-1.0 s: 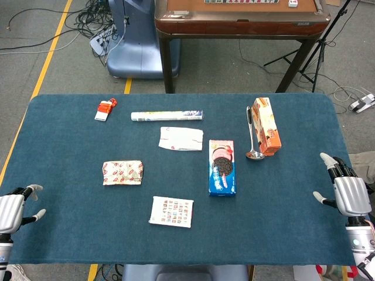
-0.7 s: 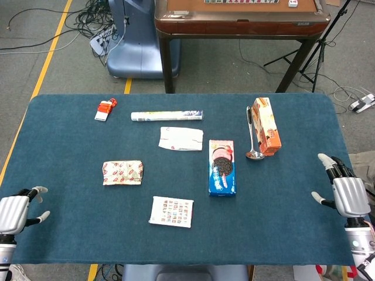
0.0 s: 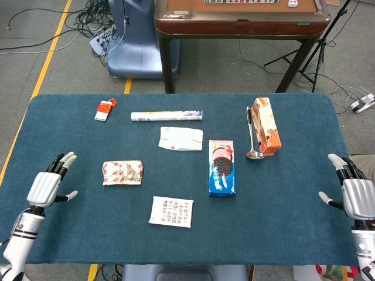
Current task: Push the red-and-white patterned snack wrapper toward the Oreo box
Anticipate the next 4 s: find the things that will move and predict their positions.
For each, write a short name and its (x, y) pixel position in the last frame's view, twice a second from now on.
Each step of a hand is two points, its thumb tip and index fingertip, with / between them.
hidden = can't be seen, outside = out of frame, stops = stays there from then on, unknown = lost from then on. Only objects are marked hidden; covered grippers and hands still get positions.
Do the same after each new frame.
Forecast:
red-and-white patterned snack wrapper: (122, 173) (122, 173) (122, 173) (128, 172) (141, 172) (163, 170) (174, 170) stops
left robot hand: (77, 192)/(76, 156) (86, 180)/(86, 146) (90, 174)/(87, 140) (101, 173)/(100, 139) (120, 172)/(122, 138) (142, 170)/(148, 137) (142, 170)/(147, 136) (93, 192)/(98, 156) (56, 220)/(57, 181)
right robot hand: (320, 193)/(329, 155) (327, 191)/(340, 153) (324, 190)/(336, 152) (325, 189)/(338, 150) (326, 188)/(340, 149) (327, 187)/(340, 149) (325, 187)/(337, 149) (325, 187)/(336, 150) (323, 189)/(330, 156)

